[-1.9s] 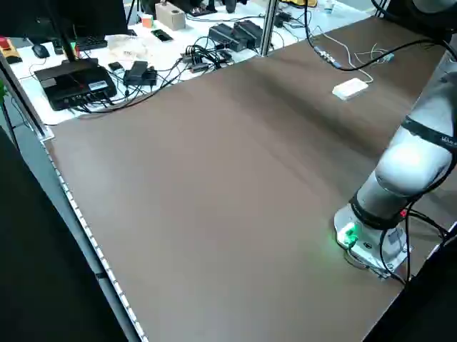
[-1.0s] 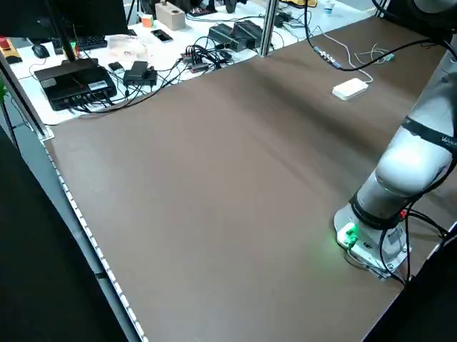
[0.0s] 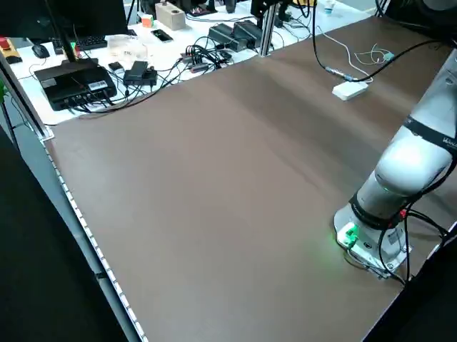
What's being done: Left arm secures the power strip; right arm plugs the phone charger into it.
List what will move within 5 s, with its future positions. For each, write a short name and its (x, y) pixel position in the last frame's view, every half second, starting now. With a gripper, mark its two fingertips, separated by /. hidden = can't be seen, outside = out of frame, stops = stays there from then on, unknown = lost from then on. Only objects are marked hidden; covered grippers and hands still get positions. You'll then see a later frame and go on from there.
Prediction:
left gripper: (263, 31)/(283, 20) (277, 44)/(296, 29) (293, 55)/(311, 40) (308, 66)/(325, 51) (323, 76)/(338, 63) (334, 85)/(346, 72) (338, 88)/(349, 78) (343, 91)/(351, 84) (346, 93)/(352, 89) stops
right gripper: outside outside outside outside (390, 36)/(406, 45) (385, 42)/(401, 51) (384, 45)/(399, 55) (383, 49)/(398, 58) (382, 52)/(396, 60) stops

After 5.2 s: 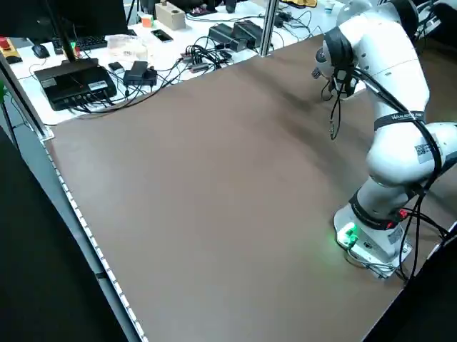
right gripper: (385, 54)/(392, 59) (382, 53)/(389, 58) (380, 51)/(387, 56) (377, 51)/(384, 56) (372, 56)/(379, 61) (367, 61)/(374, 66) (363, 66)/(370, 71) (360, 69)/(367, 74) (359, 71)/(366, 76) stops

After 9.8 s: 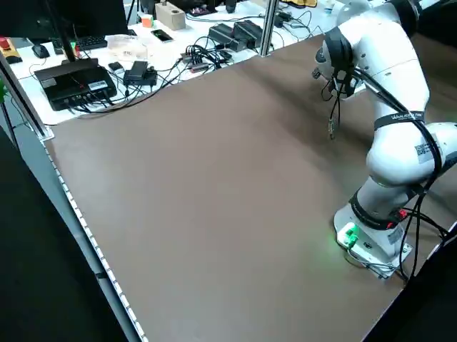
left gripper: (344, 93)/(349, 92) (344, 93)/(349, 92) (344, 93)/(349, 92) (344, 93)/(349, 92) (344, 93)/(349, 91) (343, 91)/(348, 90) (338, 87)/(343, 86) (320, 76)/(324, 74) (304, 66)/(308, 64) outside outside
right gripper: (355, 77)/(362, 82) (355, 78)/(362, 83) (354, 78)/(361, 83) (354, 79)/(361, 84) (354, 76)/(364, 82) (355, 72)/(367, 80) (358, 65)/(373, 74) (369, 50)/(384, 59) (378, 37)/(393, 46) outside outside

